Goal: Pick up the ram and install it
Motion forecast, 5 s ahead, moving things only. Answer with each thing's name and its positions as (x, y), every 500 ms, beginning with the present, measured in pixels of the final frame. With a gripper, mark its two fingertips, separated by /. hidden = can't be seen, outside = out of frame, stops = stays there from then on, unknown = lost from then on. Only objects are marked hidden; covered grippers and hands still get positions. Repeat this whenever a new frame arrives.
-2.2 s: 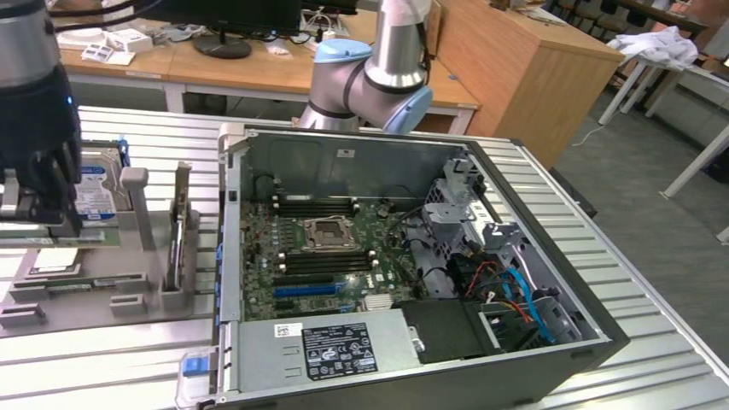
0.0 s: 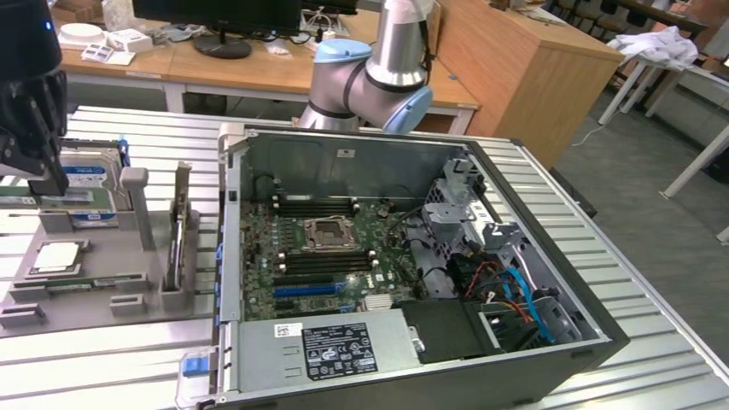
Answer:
green RAM stick: (23, 198) (24, 196) (25, 193) (26, 191) (34, 190) (49, 190) (66, 190) (87, 190) (112, 191) (136, 191) (156, 191)
gripper: (54, 189)/(53, 190) (51, 183)/(50, 184) (51, 181)/(50, 183) (52, 181)/(52, 182) (64, 182)/(64, 183) (80, 182)/(79, 183) (99, 182)/(98, 184) (120, 183)/(120, 184) (143, 183)/(142, 185) (163, 184)/(163, 185) (184, 184)/(184, 185)

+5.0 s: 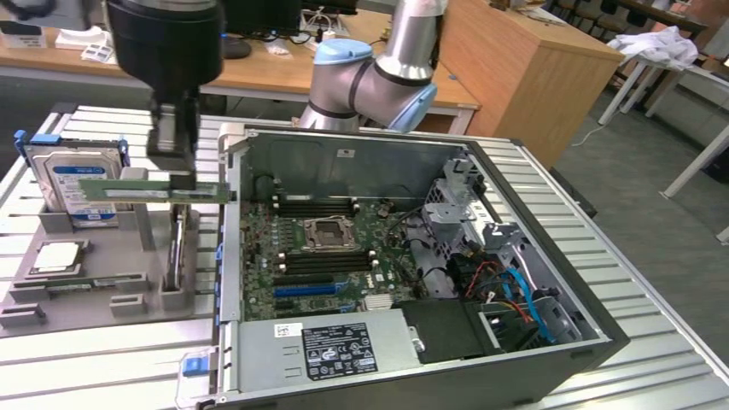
green RAM stick: (156, 191) (180, 191) (200, 192) (218, 192) (233, 192) (251, 192) (265, 192) (279, 193) (292, 193) (305, 193) (318, 193)
gripper: (184, 184)/(184, 185) (205, 185)/(205, 186) (224, 185)/(224, 186) (242, 185)/(242, 187) (258, 186)/(258, 187) (274, 186)/(274, 187) (288, 186)/(289, 188) (301, 187)/(301, 188) (315, 187)/(315, 188) (328, 187)/(329, 188) (342, 188)/(342, 189)

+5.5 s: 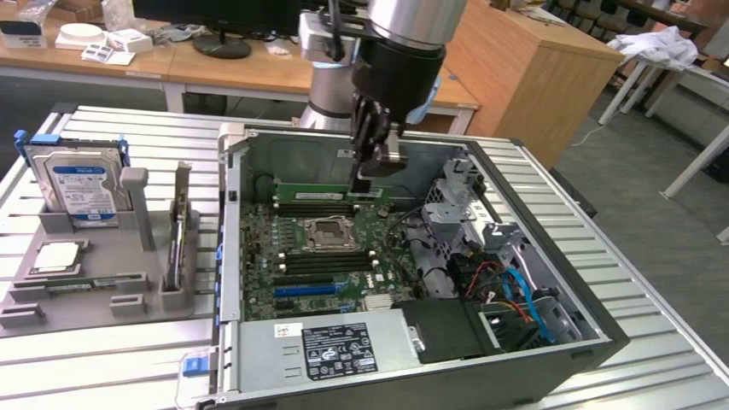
green RAM stick: (331, 194) (339, 194) (344, 194) (346, 197) (346, 202) (345, 201) (344, 200) (344, 200) stops
gripper: (355, 188)/(355, 189) (366, 188)/(366, 189) (371, 188)/(371, 189) (370, 189)/(371, 190) (369, 195)/(369, 196) (367, 200)/(368, 201) (367, 200)/(367, 201) (366, 196)/(366, 197) (364, 193)/(364, 194) stops

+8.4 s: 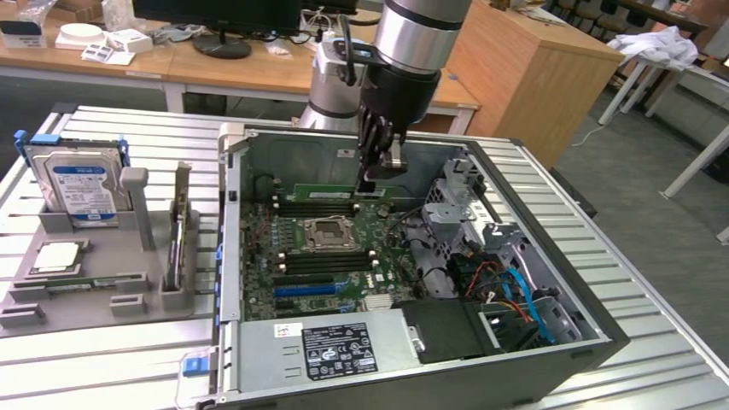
green RAM stick: (342, 192) (341, 194) (341, 195) (340, 197) (340, 198) (339, 202) (337, 206) (336, 211) (336, 216) (335, 221) (334, 226)
gripper: (363, 188)/(363, 189) (362, 189)/(363, 190) (362, 189)/(363, 190) (362, 189)/(363, 190) (362, 192)/(362, 193) (360, 197)/(360, 198) (359, 202)/(359, 203) (357, 207)/(358, 208) (356, 212)/(356, 213) (355, 217)/(355, 218) (354, 221)/(354, 222)

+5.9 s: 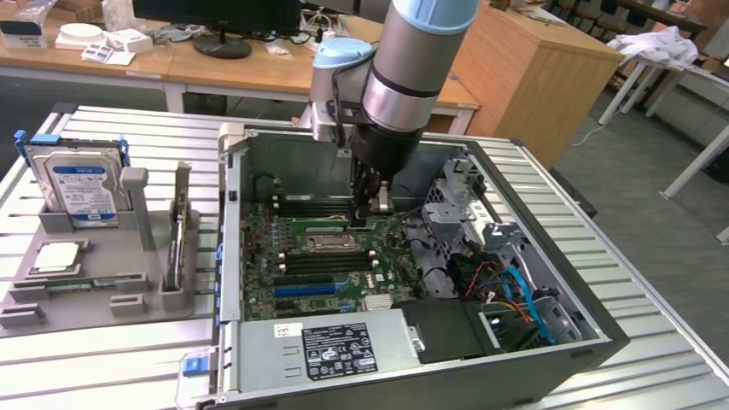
green RAM stick: (336, 228) (335, 231) (335, 233) (334, 236) (334, 238) (333, 240) (332, 243) (332, 245) stops
gripper: (355, 223)/(355, 224) (355, 223)/(355, 224) (354, 227)/(354, 228) (354, 231)/(354, 232) (354, 233)/(355, 234) (354, 235)/(354, 235) (353, 238)/(353, 239) (352, 240)/(353, 241) (352, 243)/(352, 243) stops

